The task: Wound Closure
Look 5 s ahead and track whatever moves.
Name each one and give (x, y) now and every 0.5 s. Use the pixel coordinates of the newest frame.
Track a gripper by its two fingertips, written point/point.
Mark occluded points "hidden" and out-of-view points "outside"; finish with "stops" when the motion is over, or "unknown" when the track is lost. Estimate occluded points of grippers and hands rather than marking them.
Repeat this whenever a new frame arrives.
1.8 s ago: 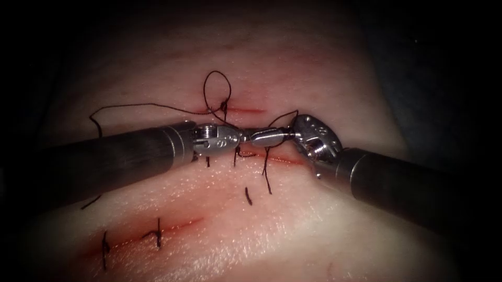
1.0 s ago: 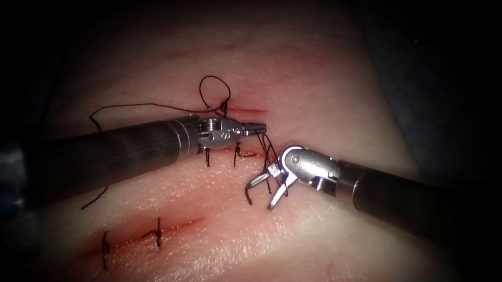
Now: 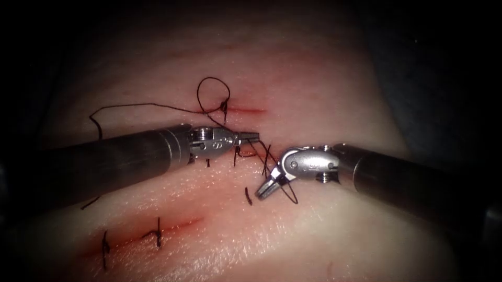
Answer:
black suture thread with needle: (202, 121) (196, 132) (187, 164) (181, 180) (181, 183) (182, 183) (186, 175) (190, 158) (191, 147) (192, 139) (192, 146)
left gripper: (259, 135)/(259, 139) (238, 172)/(238, 177) (202, 251)/(202, 257) outside outside outside (210, 243)/(209, 249) (241, 167)/(241, 174) (257, 131)/(256, 137) (263, 109)/(262, 115) (263, 141)/(261, 146)
right gripper: (256, 194)/(260, 198) (261, 183)/(266, 187) (262, 163)/(265, 168) (266, 147)/(269, 152) (265, 145)/(268, 149) (266, 135)/(272, 143) (274, 108)/(288, 133) (291, 98)/(300, 129) (255, 125)/(258, 140) (232, 140)/(232, 146) (236, 129)/(236, 135)

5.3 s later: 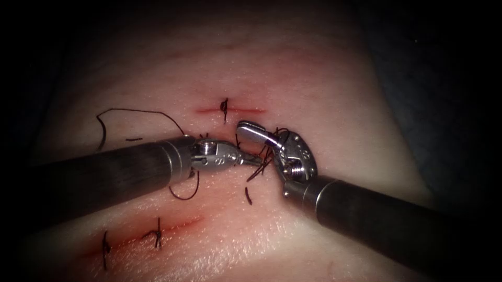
black suture thread with needle: (191, 150) (192, 152) (192, 154) (192, 154) (190, 143) (195, 120) (201, 106) (202, 102) (206, 101) (210, 110) (203, 117)
short black suture end: (277, 133) (277, 133) (277, 133) hidden hidden hidden hidden hidden hidden (263, 188) (263, 188)
left gripper: (263, 161)/(261, 165) (266, 170)/(264, 174) (268, 179)/(267, 183) (266, 179)/(264, 183) (261, 129)/(259, 134) (265, 49)/(263, 55) (271, 6)/(270, 12) outside outside (262, 27)/(263, 33) (240, 51)/(242, 57)
right gripper: (239, 123)/(238, 128) (263, 123)/(253, 132) (287, 124)/(267, 137) (273, 129)/(269, 132) (272, 137)/(268, 141) (264, 152)/(260, 156) (259, 163)/(255, 167) (259, 171)/(255, 175) (261, 176)/(250, 187) (277, 175)/(257, 196) (286, 165)/(267, 187)

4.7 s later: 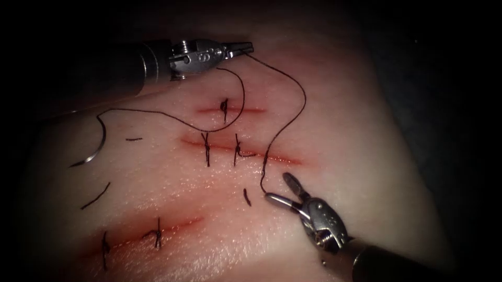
black suture thread with needle: (210, 115) (198, 118) (189, 122) (184, 124) (182, 125) (180, 126) (179, 127) (169, 131) (154, 166) (146, 188) (144, 195)
left gripper: (253, 45)/(253, 50) (232, 55)/(234, 62) (216, 63)/(219, 71) (211, 67)/(215, 75) (212, 71)/(216, 80) (213, 75)/(217, 84) (214, 80)/(218, 88) (191, 89)/(195, 98) (119, 147)/(134, 172) (75, 182)/(97, 231) (50, 189)/(70, 241)
right gripper: (285, 174)/(266, 196) (287, 159)/(267, 182) (279, 149)/(261, 174) (262, 143)/(246, 171) (250, 136)/(235, 165) (240, 132)/(228, 156) (234, 134)/(229, 144) (247, 128)/(231, 156) (287, 140)/(274, 170) (300, 143)/(288, 175) (300, 144)/(288, 176)

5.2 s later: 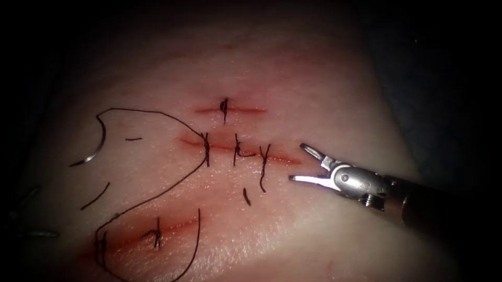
left gripper: (39, 188)/(58, 234) (167, 187)/(183, 233) (199, 182)/(210, 219) (231, 177)/(238, 206) (258, 175)/(261, 197) (266, 183)/(267, 201) (267, 189)/(267, 193) (262, 180)/(262, 185) (262, 177)/(262, 182) stops
right gripper: (301, 145)/(289, 178) (309, 155)/(300, 188) (305, 156)/(297, 189) (302, 157)/(294, 189) (299, 157)/(291, 189) (297, 157)/(290, 189) (293, 158)/(287, 189) (279, 164)/(277, 195) (263, 162)/(262, 192) (246, 157)/(246, 185) (237, 159)/(240, 186)

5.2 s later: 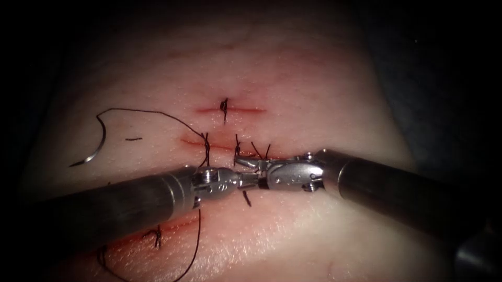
short black suture end: hidden hidden hidden hidden hidden (248, 210) (248, 222) (247, 222) (250, 220) stops
left gripper: (258, 177)/(258, 183) (264, 173)/(264, 179) (261, 178)/(261, 184) (259, 183)/(259, 189) (253, 192)/(253, 197) (250, 205)/(251, 214) (248, 212)/(249, 233) (229, 211)/(231, 240) (220, 197)/(223, 227) (187, 163)/(191, 197) (161, 144)/(166, 181)
right gripper: (235, 159)/(238, 186) (235, 156)/(239, 183) (233, 155)/(238, 182) (231, 155)/(237, 181) (254, 156)/(255, 182) (280, 158)/(278, 184) (298, 160)/(294, 186) (299, 162)/(295, 189) (298, 161)/(294, 191) (298, 144)/(293, 178) (300, 133)/(294, 168)

